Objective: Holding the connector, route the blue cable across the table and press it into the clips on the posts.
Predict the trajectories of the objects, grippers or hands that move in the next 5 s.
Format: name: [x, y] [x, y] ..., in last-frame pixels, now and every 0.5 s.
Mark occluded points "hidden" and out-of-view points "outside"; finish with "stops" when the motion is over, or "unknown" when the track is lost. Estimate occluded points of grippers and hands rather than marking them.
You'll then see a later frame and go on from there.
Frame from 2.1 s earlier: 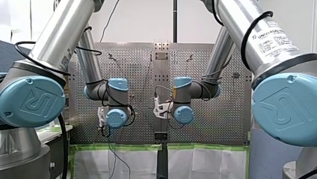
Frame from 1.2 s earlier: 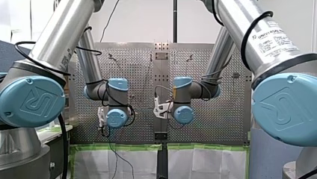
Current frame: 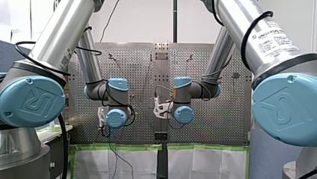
blue cable with connector: [122, 145] [121, 145] [121, 145] [121, 145] [121, 145] [120, 145] [119, 145] [118, 141] [116, 133] [114, 124] [112, 117]
robot's left gripper: [129, 108] [129, 108] [129, 108] [129, 108] [129, 108] [123, 109] [121, 111] [123, 104] [114, 92] [109, 77] [107, 65]
robot's right gripper: [169, 107] [169, 107] [169, 107] [169, 107] [169, 107] [169, 113] [170, 122] [165, 110] [156, 90] [148, 75] [145, 66]

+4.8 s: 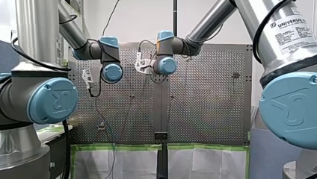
blue cable with connector: [113, 119] [112, 115] [110, 113] [108, 111] [107, 110] [107, 111] [105, 111] [104, 112] [102, 113] stops
robot's left gripper: [107, 70] [108, 63] [106, 61] [104, 57] [103, 60] [101, 56] [99, 56] [99, 57] [96, 58] [99, 62] [99, 64]
robot's right gripper: [146, 70] [143, 65] [141, 64] [136, 66] [134, 66] [134, 59] [133, 52] [132, 53] [134, 57] [136, 57] [137, 58]

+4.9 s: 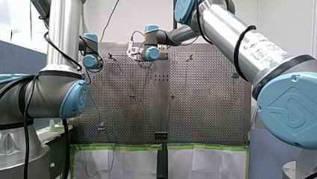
blue cable with connector: [100, 114] [102, 113] [105, 114] [107, 112] [108, 111] [108, 111] [109, 110] [109, 112] [109, 113] [107, 115] [104, 119]
robot's left gripper: [99, 63] [100, 64] [101, 67] [104, 60] [110, 57] [114, 55] [119, 53] [123, 55] [121, 61] [120, 64] [120, 72]
robot's right gripper: [137, 58] [138, 58] [139, 59] [139, 59] [140, 59] [140, 59] [140, 60] [140, 60] [140, 60] [140, 64] [141, 73]

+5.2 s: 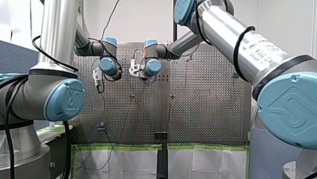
robot's left gripper: [119, 75] [118, 87] [118, 96] [121, 97] [122, 97] [121, 98] [120, 96] [122, 96] [120, 99] [119, 101] [123, 94]
robot's right gripper: [142, 78] [142, 86] [143, 92] [146, 95] [148, 98] [153, 97] [155, 96] stops

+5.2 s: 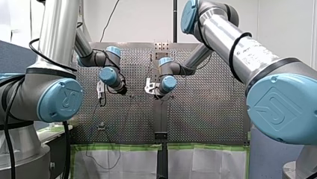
blue cable with connector: [105, 116] [104, 115] [104, 113] [104, 110] [104, 109] [104, 108] [104, 107] [104, 105] [105, 103] [106, 99] [106, 96]
robot's left gripper: [125, 89] [130, 90] [141, 92] [145, 95] [143, 98] [144, 96] [143, 96] [142, 97] [142, 86] [144, 73] [145, 60]
robot's right gripper: [156, 96] [158, 96] [160, 96] [162, 97] [162, 97] [162, 97] [162, 97] [162, 95] [165, 82] [167, 71] [169, 58]

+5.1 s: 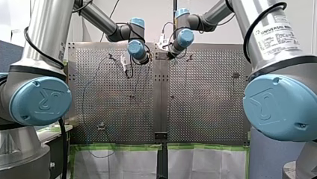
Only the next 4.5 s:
robot's left gripper: [146, 59] [144, 58] [142, 60] [143, 63] [143, 66] [143, 65] [143, 63] [147, 49] [157, 43] [161, 48]
robot's right gripper: [169, 56] [169, 51] [168, 55] [173, 59] [175, 60] [175, 60] [176, 60] [179, 59] stops

